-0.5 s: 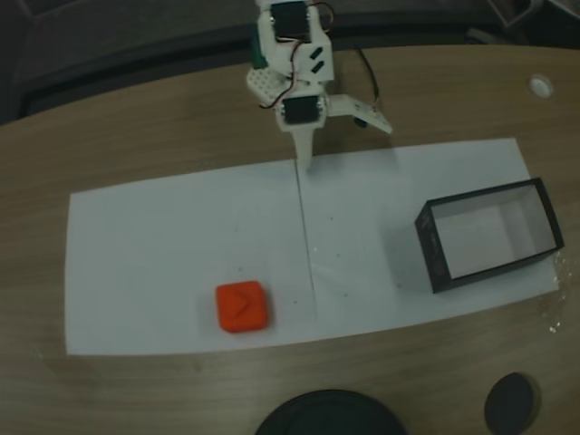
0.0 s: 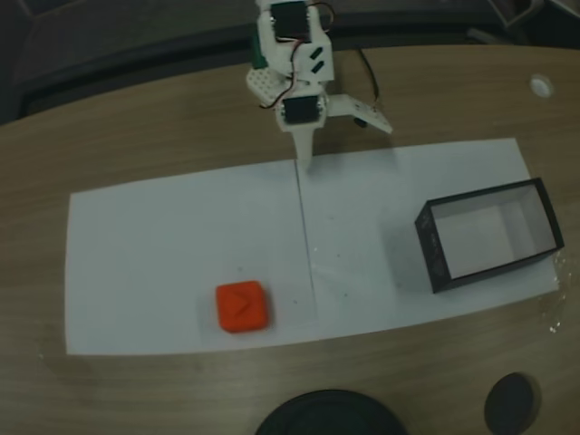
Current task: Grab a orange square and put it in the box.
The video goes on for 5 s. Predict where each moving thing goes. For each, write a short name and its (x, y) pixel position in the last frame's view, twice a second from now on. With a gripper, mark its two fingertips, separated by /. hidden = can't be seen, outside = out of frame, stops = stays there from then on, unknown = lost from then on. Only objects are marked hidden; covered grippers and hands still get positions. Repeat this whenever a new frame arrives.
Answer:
orange cube: (242, 306) (242, 306) (242, 306) (242, 306) (242, 306) (242, 306) (242, 306) (266, 292) (327, 256) (388, 220) (459, 179)
gripper: (308, 178)/(308, 178) (313, 187)/(313, 187) (314, 147)/(317, 159) (303, 172)/(306, 175) (270, 220)/(283, 178) (283, 249)/(284, 197) (270, 265)/(274, 209) (258, 292)/(265, 238) (247, 314)/(253, 266) (296, 308)/(293, 285) (533, 120)/(511, 115)

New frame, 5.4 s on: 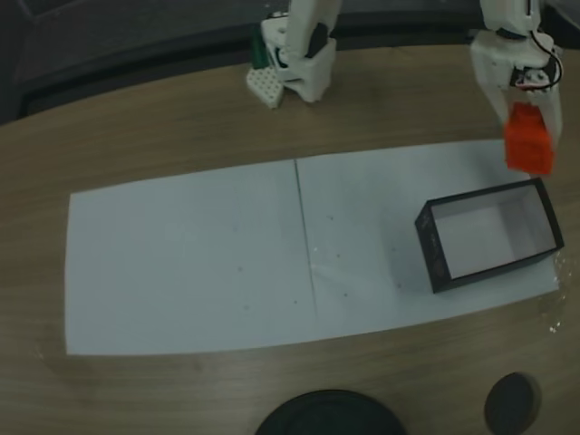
orange cube: (528, 140) (501, 181) (474, 223) (472, 231) (470, 237) stops
gripper: (550, 141)/(530, 136) (529, 218)/(511, 208) (495, 231)/(478, 218) (495, 230)/(467, 206) (483, 234)/(463, 216) (321, 80)/(321, 80) outside outside outside (303, 176)/(303, 176) (302, 182)/(302, 182)

